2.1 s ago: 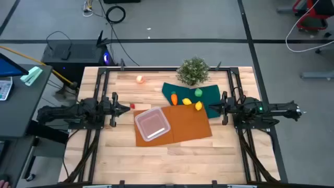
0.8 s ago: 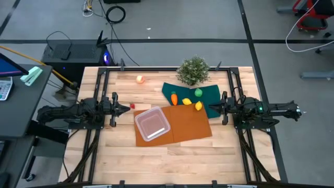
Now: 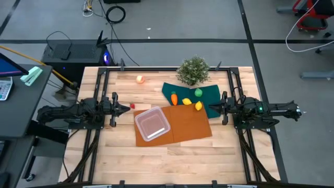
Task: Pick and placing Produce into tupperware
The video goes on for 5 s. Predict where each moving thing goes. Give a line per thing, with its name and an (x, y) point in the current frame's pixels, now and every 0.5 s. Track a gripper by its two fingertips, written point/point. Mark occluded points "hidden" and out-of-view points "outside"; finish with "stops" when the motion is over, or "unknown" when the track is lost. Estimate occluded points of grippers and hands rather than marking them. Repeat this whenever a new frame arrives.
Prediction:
robot's left gripper: (130, 108)/(130, 109) (130, 108)/(130, 109) (130, 109)/(130, 109) (130, 108)/(130, 109) (130, 108)/(130, 109) (130, 108)/(130, 109) (129, 105)/(129, 105) (114, 88)/(114, 89) (105, 83)/(105, 84) (94, 74)/(94, 74) (78, 59)/(78, 59)
robot's right gripper: (208, 106)/(208, 106) (208, 106)/(208, 106) (208, 106)/(208, 106) (208, 106)/(208, 106) (208, 106)/(208, 106) (208, 106)/(208, 106) (213, 100)/(213, 100) (215, 98)/(215, 98) (218, 93)/(218, 93) (232, 74)/(232, 74) (226, 53)/(226, 53)

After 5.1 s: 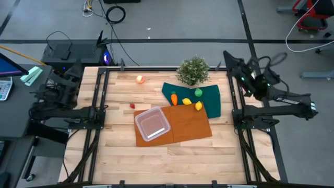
robot's left gripper: (81, 58)/(81, 58) (108, 50)/(109, 51) (133, 63)/(133, 64) (134, 72)/(135, 73) (136, 76)/(137, 77) (138, 74)/(138, 74) (134, 76)/(137, 78) (137, 74)/(141, 77) (136, 72)/(145, 76) (134, 78)/(144, 82) (136, 77)/(145, 80)
robot's right gripper: (222, 51)/(222, 51) (216, 45)/(216, 45) (216, 57)/(216, 57) (217, 74)/(217, 74) (212, 76)/(212, 76) stops

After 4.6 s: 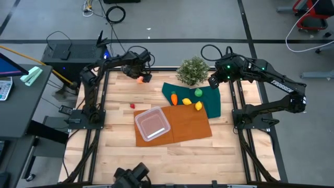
toy peach: (140, 79) (140, 79) (140, 79) (140, 79) (140, 79) (141, 80) (144, 87) hidden (150, 108) (152, 112) (153, 117)
robot's left gripper: (135, 79)/(144, 82) (136, 78)/(145, 81) (137, 79)/(145, 82) (138, 79)/(145, 81) (138, 79)/(145, 81) (141, 81)/(147, 84) (145, 90)/(151, 94) (150, 100)/(154, 105) (153, 109)/(156, 115) (153, 117)/(158, 123) (155, 115)/(160, 121)
robot's right gripper: (211, 76)/(211, 76) (211, 76)/(211, 76) (211, 76)/(211, 76) (211, 76)/(211, 76) (211, 76)/(211, 76) (211, 76)/(211, 76) (211, 76)/(211, 76) (211, 76)/(211, 76) (211, 76)/(211, 76) (213, 77)/(213, 77) (210, 83)/(211, 83)

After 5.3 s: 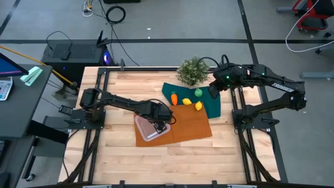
robot's left gripper: (155, 116)/(159, 123) (154, 116)/(158, 122) (153, 116)/(158, 123) (152, 114)/(157, 122) (137, 105)/(144, 110) (134, 98)/(142, 102) (122, 106)/(129, 109) (127, 98)/(136, 99) (128, 103)/(137, 104) (129, 105)/(138, 106) (130, 105)/(137, 106)

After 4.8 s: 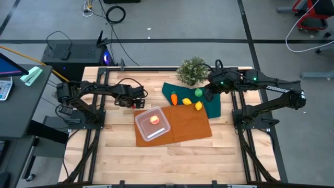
red toy strawberry: (132, 105) (132, 105) (133, 104) hidden hidden hidden hidden hidden (146, 124) stops
robot's left gripper: (129, 105)/(138, 106) (131, 105)/(136, 106) (133, 105)/(138, 105) (143, 97)/(148, 99) (148, 103)/(152, 106) (147, 115)/(151, 118) (146, 121)/(150, 125) stops

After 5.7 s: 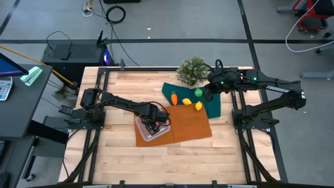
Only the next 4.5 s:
robot's left gripper: (146, 120)/(150, 125) (149, 118)/(152, 124) (164, 103)/(167, 108) (158, 105)/(159, 107) (148, 96)/(148, 97) (147, 91)/(147, 92) stops
robot's right gripper: (204, 87)/(204, 87) (204, 87)/(204, 87) (204, 87)/(204, 87) (205, 87)/(205, 87) (210, 84)/(210, 84) (205, 99)/(205, 99) (195, 103)/(200, 101) (194, 103)/(204, 102) stops

